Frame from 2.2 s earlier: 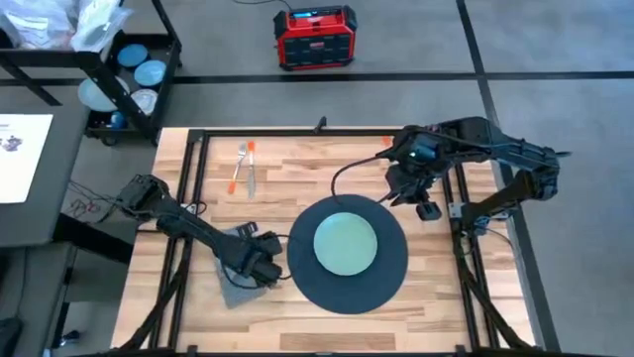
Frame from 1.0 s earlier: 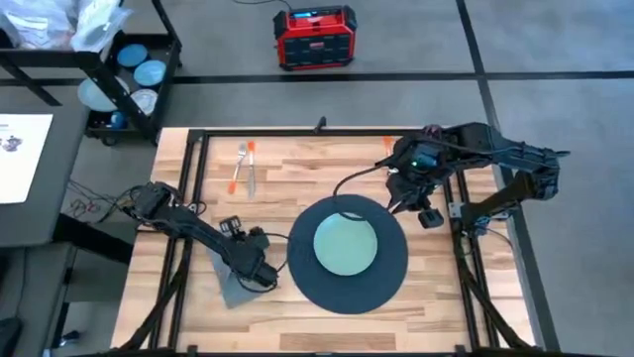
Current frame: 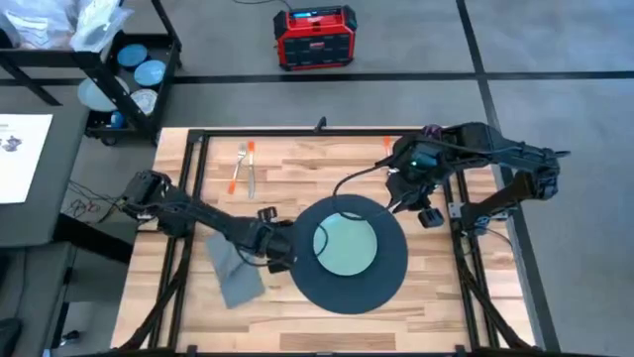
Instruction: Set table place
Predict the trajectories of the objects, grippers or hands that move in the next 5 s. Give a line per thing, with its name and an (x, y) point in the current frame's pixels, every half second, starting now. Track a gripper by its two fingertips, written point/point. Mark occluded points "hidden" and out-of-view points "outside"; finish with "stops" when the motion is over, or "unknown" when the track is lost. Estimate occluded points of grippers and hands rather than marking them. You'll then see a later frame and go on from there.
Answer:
left gripper: (300, 235)/(302, 239) (289, 237)/(291, 241) (274, 240)/(276, 243) (270, 242)/(273, 245) (269, 243)/(272, 246) (267, 244)/(270, 247) (262, 245)/(265, 248) (256, 244)/(260, 247) (251, 239)/(255, 242) (240, 241)/(244, 244) (218, 249)/(222, 251)
right gripper: (391, 212)/(393, 214) (392, 215)/(394, 217) (393, 218)/(395, 220) (394, 221)/(396, 223) (395, 224)/(397, 226) (396, 226)/(398, 228) (398, 227)/(400, 229) (398, 228)/(400, 230) (398, 232)/(400, 234) (398, 232)/(400, 234) (403, 238)/(405, 240)

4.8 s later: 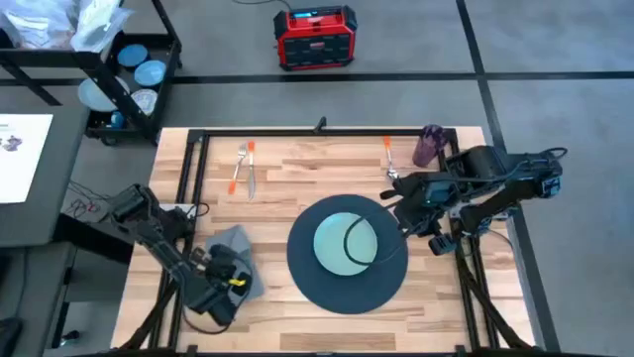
left gripper: (224, 249)/(228, 251) (208, 250)/(212, 252) (212, 239)/(217, 242) (234, 236)/(238, 239) (240, 233)/(244, 236) (235, 229)/(239, 232) (231, 215)/(235, 218) (218, 202)/(221, 205) (217, 217)/(221, 220) (242, 225)/(246, 228) (247, 229)/(251, 232)
right gripper: (402, 235)/(404, 237) (405, 242)/(407, 244) (403, 236)/(405, 238) (393, 218)/(395, 221) (375, 203)/(378, 206) (352, 190)/(355, 193) (321, 201)/(325, 204) (306, 229)/(310, 231) (346, 208)/(348, 211) (382, 192)/(383, 195) (384, 190)/(385, 193)

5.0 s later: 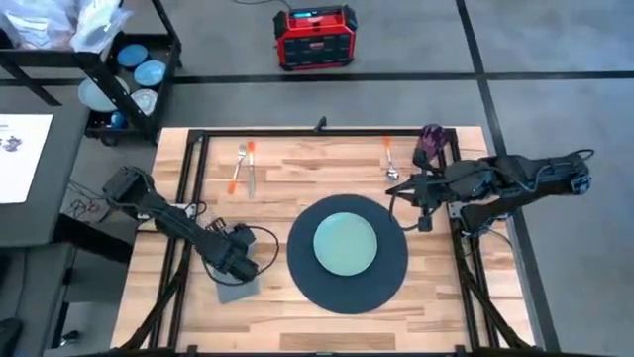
grey folded napkin: (236, 263) (234, 263) (234, 263) (244, 262) (260, 258) (265, 255) stops
left gripper: (247, 229)/(251, 232) (239, 217)/(243, 220) (231, 225)/(235, 228) (232, 229)/(236, 232) (247, 225)/(250, 227) (256, 216)/(260, 220) (244, 225)/(248, 228) (253, 242)/(258, 245) (258, 245)/(265, 250) (259, 245)/(269, 253) (260, 244)/(271, 254)
right gripper: (384, 190)/(385, 193) (387, 203)/(388, 205) (392, 209)/(393, 212) (395, 215)/(396, 218) (396, 217)/(397, 219) (379, 218)/(380, 220) (335, 226)/(338, 229) (313, 238)/(317, 241) (300, 236)/(306, 239) (288, 234)/(295, 240) (280, 238)/(287, 246)

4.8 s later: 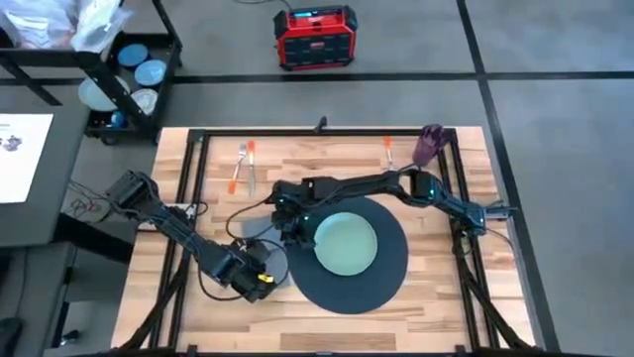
left gripper: (260, 244)/(270, 254) (261, 245)/(271, 255) (262, 246)/(272, 255) (265, 248)/(268, 251) (268, 250)/(272, 253) (271, 252)/(275, 255) stops
right gripper: (280, 237)/(288, 245) (278, 239)/(286, 247) (279, 244)/(284, 249) (280, 247)/(283, 249) (287, 240)/(290, 242) (293, 233)/(296, 235) (293, 234)/(296, 236) (288, 238)/(294, 242) (279, 231)/(290, 236) (275, 215)/(286, 219) (270, 198)/(281, 201)

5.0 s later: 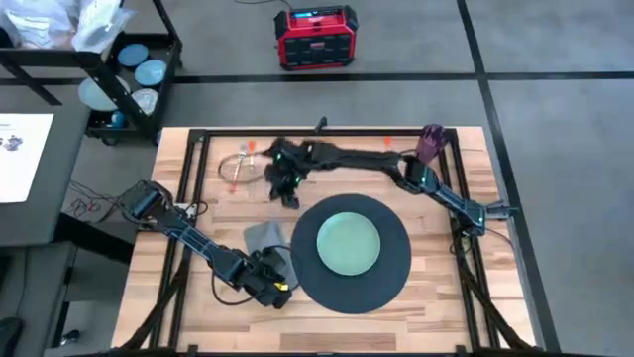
grey folded napkin: (268, 258) (257, 243) (252, 238) (252, 238) (252, 239) (252, 239) (252, 239) (253, 240) (261, 243) (271, 247) (272, 247)
left gripper: (274, 253)/(278, 256) (267, 244)/(271, 247) (264, 242)/(270, 248) (262, 246)/(274, 256) (256, 241)/(271, 255) (232, 204)/(246, 215) (227, 197)/(236, 204) (235, 205)/(240, 210) (247, 210)/(251, 214) (262, 212)/(266, 216) (273, 211)/(277, 215)
right gripper: (270, 198)/(281, 201) (313, 155)/(320, 158) (335, 149)/(340, 152) (344, 169)/(348, 171) (354, 187)/(357, 189) (368, 199)/(371, 201) (376, 201)/(379, 203) (379, 204)/(381, 206) (380, 207)/(382, 209) (378, 209)/(380, 211) (365, 220)/(369, 223)

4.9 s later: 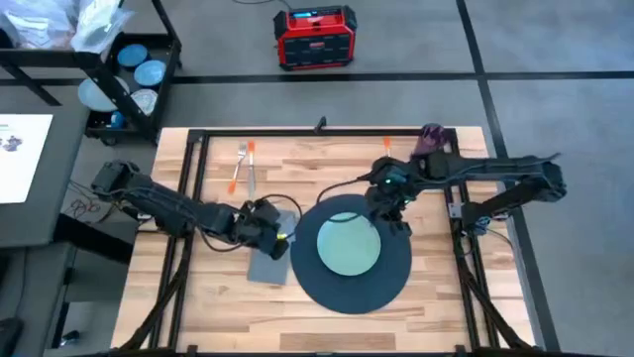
left gripper: (272, 207)/(276, 211) (277, 226)/(281, 230) (280, 236)/(285, 241) (282, 232)/(290, 240) (284, 229)/(294, 239) (286, 229)/(295, 239) (287, 229)/(296, 239) (287, 230)/(295, 238) (289, 231)/(295, 237) (290, 233)/(294, 236) (283, 230)/(289, 235)
right gripper: (369, 218)/(372, 220) (349, 229)/(353, 233) (330, 235)/(336, 239) (314, 231)/(322, 235) (300, 229)/(309, 233) (296, 233)/(305, 238) (294, 236)/(303, 241) (295, 234)/(301, 238) (296, 231)/(301, 235) stops

